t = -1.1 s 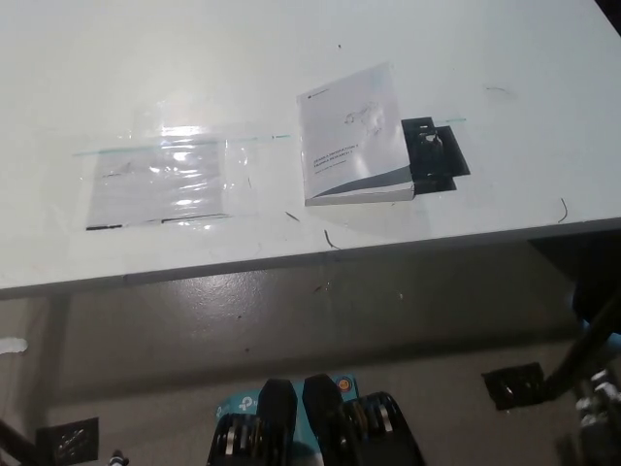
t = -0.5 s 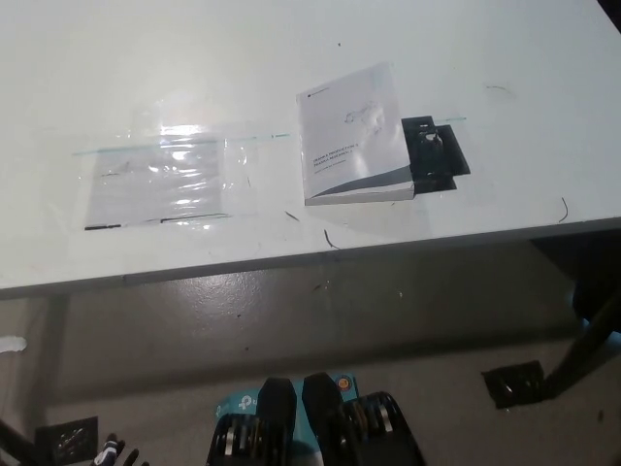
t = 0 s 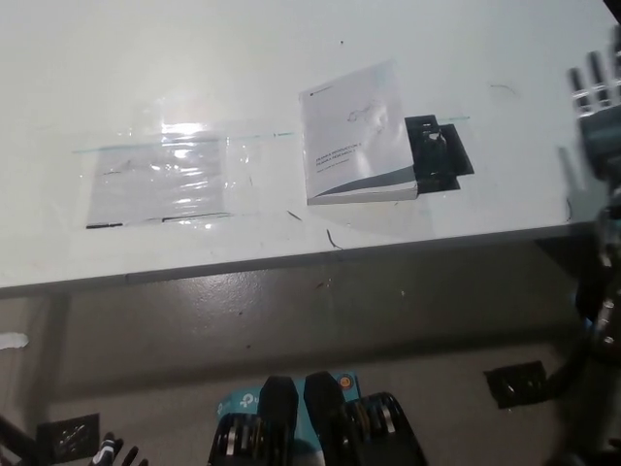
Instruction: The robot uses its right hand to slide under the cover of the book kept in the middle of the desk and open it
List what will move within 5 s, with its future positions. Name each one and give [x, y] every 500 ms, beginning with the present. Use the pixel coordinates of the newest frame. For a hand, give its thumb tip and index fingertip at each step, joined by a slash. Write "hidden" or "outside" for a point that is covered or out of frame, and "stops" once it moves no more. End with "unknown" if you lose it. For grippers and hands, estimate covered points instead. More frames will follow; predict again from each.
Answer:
white paperback manual: [355, 139] [355, 139] [355, 139] [355, 138] [354, 138] [330, 132] [309, 141] [310, 139] stops
right black robot hand: [618, 27]/[619, 51] [516, 67]/[540, 86] [460, 95]/[488, 112] [421, 113]/[453, 128] [393, 125]/[429, 137] [293, 143]/[337, 122] [249, 184]/[286, 140] [255, 190]/[300, 135] [260, 189]/[306, 135] [304, 174]/[353, 133] [402, 153]/[451, 118]
left black robot hand: [110, 434]/[120, 440] [110, 433]/[121, 438] [113, 430]/[122, 436] [114, 428]/[124, 434] [114, 427]/[124, 432] [114, 425]/[126, 431] [116, 421]/[128, 426] [118, 415]/[132, 419] [118, 417]/[133, 422] [119, 425]/[131, 430] [119, 430]/[129, 438]

